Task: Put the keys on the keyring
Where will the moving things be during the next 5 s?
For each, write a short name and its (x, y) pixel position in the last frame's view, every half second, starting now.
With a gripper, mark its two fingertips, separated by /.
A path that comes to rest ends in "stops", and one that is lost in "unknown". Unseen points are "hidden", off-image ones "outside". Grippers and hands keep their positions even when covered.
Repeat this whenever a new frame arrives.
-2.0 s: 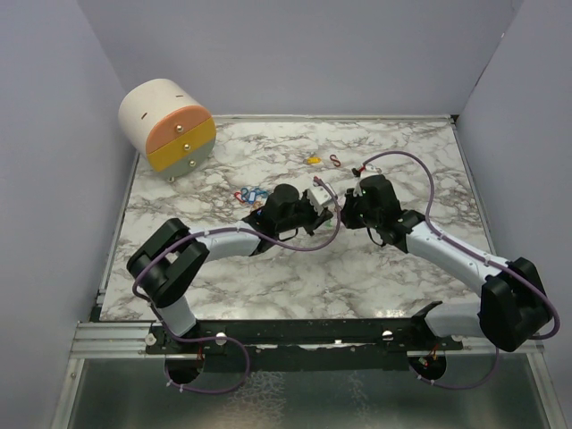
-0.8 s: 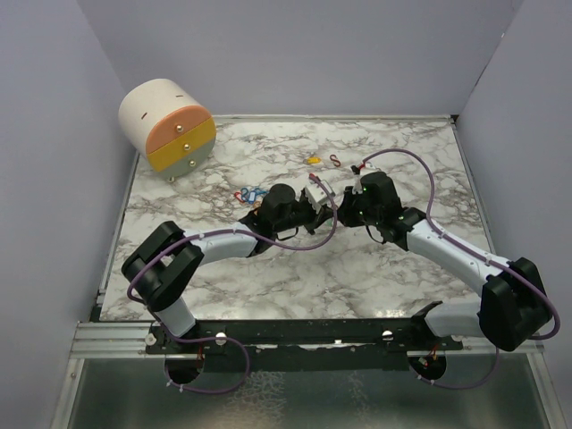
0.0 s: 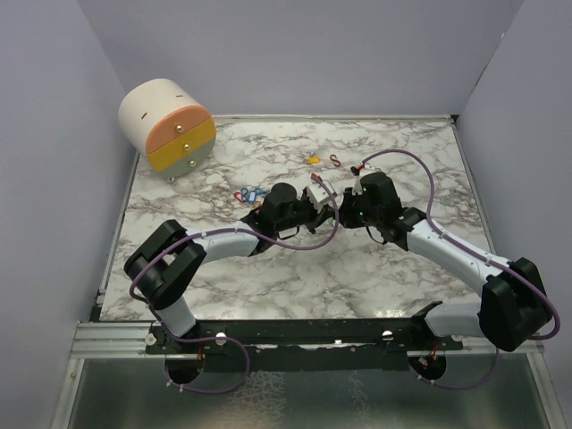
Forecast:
green-tagged key: (330, 220) (330, 221) (330, 221) (330, 221) (331, 221) (331, 219) (332, 219) (333, 218) (334, 216) (329, 213) (309, 206)
orange S-shaped clip: (335, 209) (336, 209) (336, 209) (336, 209) (336, 209) (337, 208) (337, 208) (339, 208) (340, 208) (332, 209) (311, 202)
robot's left gripper: (336, 212)/(336, 212) (336, 212)/(336, 212) (336, 212)/(336, 212) (337, 213)/(337, 213) (337, 213)/(337, 213) (337, 211)/(337, 211) (338, 210)/(338, 211) (338, 208)/(338, 208) (339, 205)/(339, 206) (331, 201)/(331, 201) (313, 195)/(313, 195)
robot's right gripper: (335, 216)/(337, 216) (336, 216)/(337, 215) (336, 216)/(338, 216) (336, 216)/(337, 216) (336, 215)/(337, 215) (337, 215)/(338, 214) (337, 215)/(339, 215) (338, 216)/(340, 216) (339, 217)/(340, 217) (332, 217)/(348, 214) (334, 215)/(352, 212)

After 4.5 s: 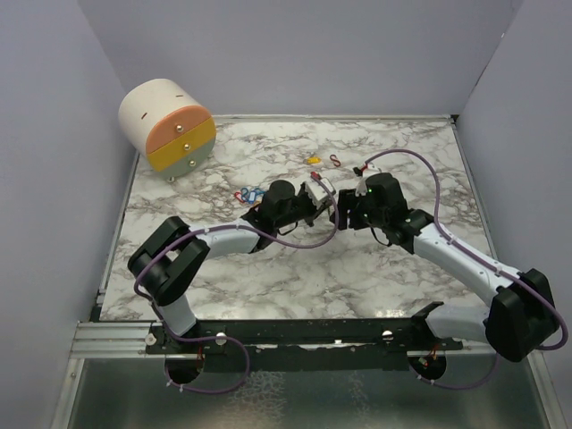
green-tagged key: (329, 213) (309, 206) (291, 215) (282, 219) stops
orange S-shaped clip: (332, 209) (311, 202) (295, 205) (288, 206) stops
red S-shaped clip: (335, 161) (335, 161) (335, 161) (335, 161) hidden hidden hidden hidden hidden hidden (339, 176)
robot's left gripper: (331, 201)/(332, 202) (314, 195)/(314, 195) (280, 189)/(287, 193) (263, 181)/(290, 188) (271, 180)/(296, 185) (281, 170)/(301, 175) (282, 168)/(302, 173) (281, 168)/(301, 174) (280, 169)/(300, 174) (284, 169)/(301, 174) (293, 162)/(309, 166)
robot's right gripper: (332, 217)/(348, 214) (334, 215)/(352, 212) (335, 216)/(354, 214) (334, 211)/(355, 210) (323, 174)/(343, 173) (330, 161)/(348, 160) (327, 158)/(342, 157) (331, 161)/(341, 160) (335, 160)/(337, 160) (337, 165)/(339, 165) (341, 175)/(343, 175)

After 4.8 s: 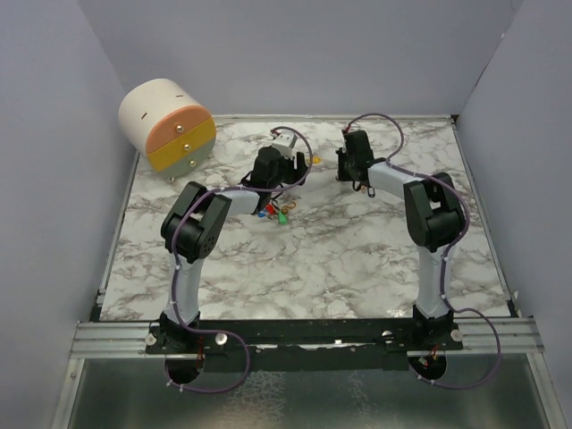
yellow-tagged key: (313, 160) hidden hidden hidden (321, 163) (322, 164) hidden hidden (335, 174) (337, 185) hidden
red S-shaped clip: (338, 176) (340, 175) (343, 174) (346, 174) (348, 176) (348, 176) (349, 176) (349, 176) (350, 176) (356, 174) (362, 176)
robot's left gripper: (291, 163)/(307, 168) (297, 160)/(313, 165) (301, 155)/(318, 159) (308, 159)/(321, 163) (316, 168)/(323, 171) (313, 166)/(324, 170) (316, 161)/(327, 165) (322, 165)/(331, 169) (329, 174)/(335, 179) (330, 189)/(336, 194) (331, 185)/(343, 194)
robot's right gripper: (340, 174)/(342, 174) (342, 170)/(344, 170) (344, 172)/(346, 172) (346, 173)/(348, 173) (349, 175)/(351, 175) (349, 176)/(351, 176) (350, 175)/(351, 175) (350, 175)/(351, 175) (351, 176)/(353, 176) (357, 172)/(359, 172) (364, 173)/(366, 173)

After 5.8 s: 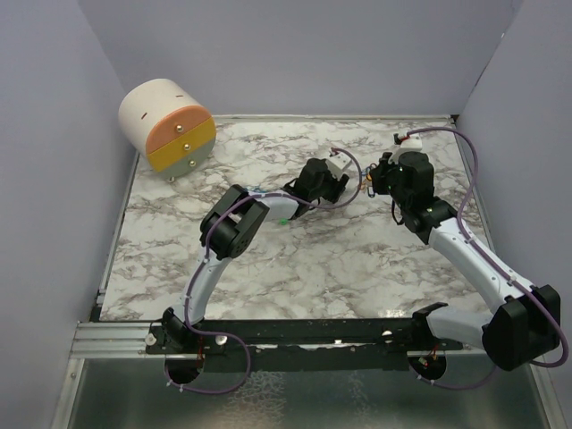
robot's left gripper: (333, 179)/(344, 188) (335, 181)/(344, 188) (326, 191)/(330, 194) (311, 205)/(315, 208) (308, 206)/(314, 210) (305, 208)/(314, 214) (304, 209)/(313, 215) (308, 209)/(314, 213) (311, 208)/(314, 210) (303, 204)/(318, 215) (302, 207)/(317, 216)

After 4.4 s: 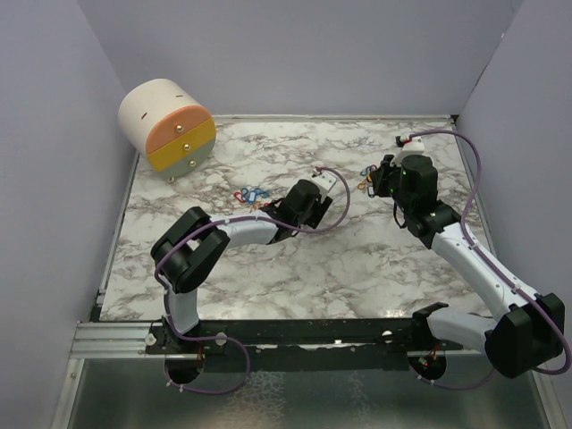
robot's left gripper: (305, 202)/(319, 212) (302, 207)/(317, 217) (305, 210)/(320, 218) (324, 226)/(338, 234) (313, 226)/(328, 234) (324, 209)/(334, 216) (323, 210)/(332, 217) (321, 212)/(329, 218) (325, 214)/(328, 217) (326, 217)/(326, 217) (325, 205)/(326, 205)

